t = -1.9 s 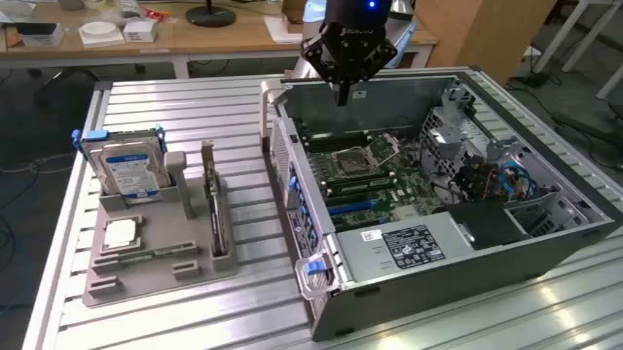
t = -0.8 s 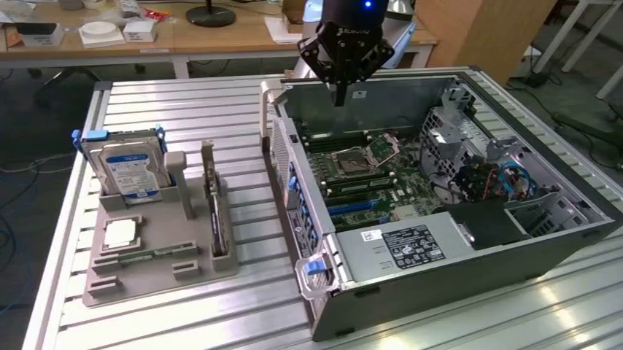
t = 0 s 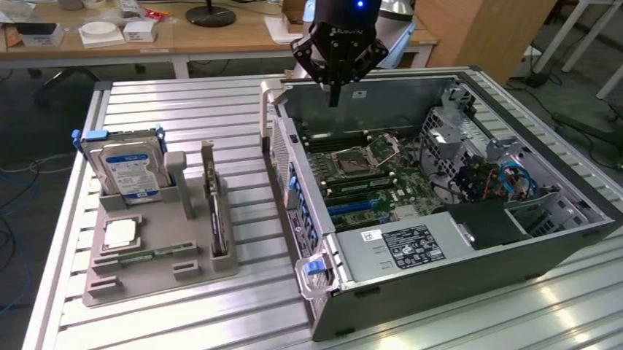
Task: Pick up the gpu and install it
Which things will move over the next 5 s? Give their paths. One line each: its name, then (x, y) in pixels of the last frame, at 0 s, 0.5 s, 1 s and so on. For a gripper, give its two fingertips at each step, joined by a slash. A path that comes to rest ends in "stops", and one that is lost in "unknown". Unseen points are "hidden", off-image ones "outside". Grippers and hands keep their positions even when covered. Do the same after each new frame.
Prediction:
gripper: (331, 106)/(330, 106) (327, 106)/(327, 106) (323, 106)/(323, 106) (319, 107)/(319, 107) (314, 107)/(314, 107) (309, 108)/(309, 108) (304, 108)/(304, 108) (300, 109)/(300, 109) (295, 109)/(295, 109) (290, 110)/(290, 110) (285, 110)/(285, 110)

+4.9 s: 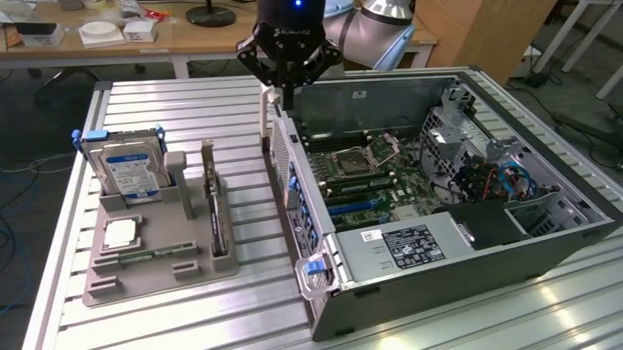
gripper: (286, 110)/(286, 110) (281, 110)/(281, 110) (277, 111)/(276, 111) (272, 111)/(271, 111) (267, 112)/(267, 112) (262, 112)/(262, 112) (258, 113)/(257, 113) (253, 113)/(253, 113) (248, 114)/(248, 114) (243, 114)/(243, 114) (239, 114)/(239, 114)

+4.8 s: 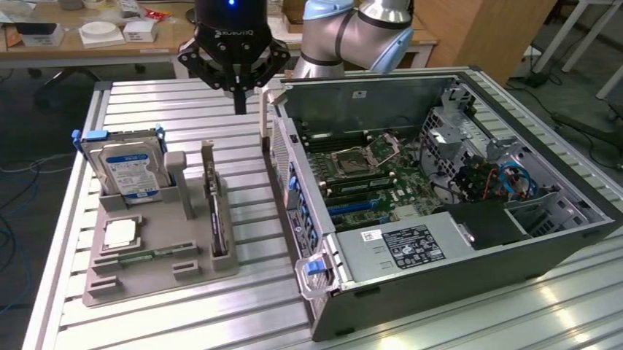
gripper: (241, 114)/(240, 114) (236, 115)/(236, 115) (231, 115)/(231, 115) (226, 116)/(226, 116) (221, 116)/(221, 116) (216, 117)/(216, 117) (211, 117)/(211, 117) (206, 118)/(206, 118) (201, 118)/(201, 118) (197, 119)/(196, 119) (194, 119)/(194, 119)

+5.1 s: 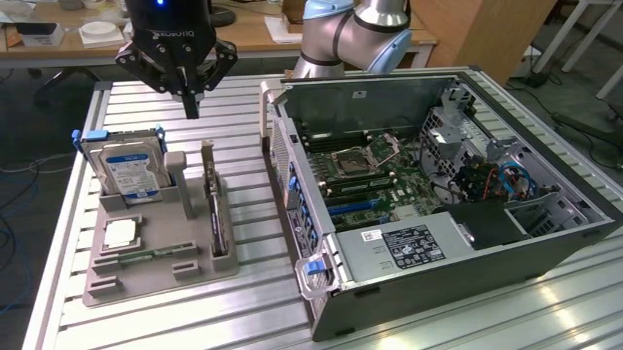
gripper: (194, 119)/(194, 119) (194, 119)/(194, 119) (194, 119)/(194, 119) (194, 119)/(193, 119) (200, 119)/(188, 119) (208, 117)/(179, 119) (210, 116)/(175, 119) (210, 117)/(175, 120) (210, 119)/(176, 123) (210, 122)/(176, 125) (211, 125)/(177, 128)

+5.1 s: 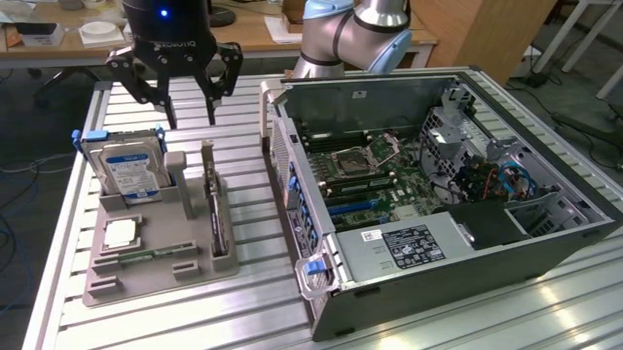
gripper: (211, 125)/(177, 129) (212, 129)/(177, 133) (212, 130)/(177, 134) (212, 132)/(178, 136) (212, 133)/(178, 137) (212, 135)/(178, 139) (213, 136)/(179, 140) (213, 138)/(179, 142) (213, 140)/(179, 144) stops

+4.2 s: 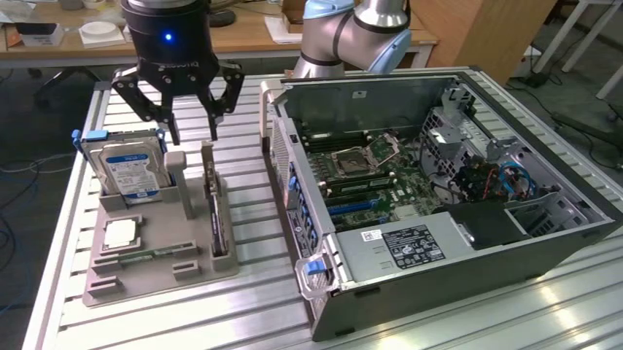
gripper: (213, 141)/(180, 145) (214, 143)/(180, 147) (214, 145)/(181, 149) (216, 147)/(183, 152) (216, 150)/(183, 154) (217, 153)/(184, 157) (217, 155)/(185, 159) (217, 158)/(185, 162) (218, 161)/(186, 165) (218, 164)/(186, 168) (219, 167)/(187, 171)

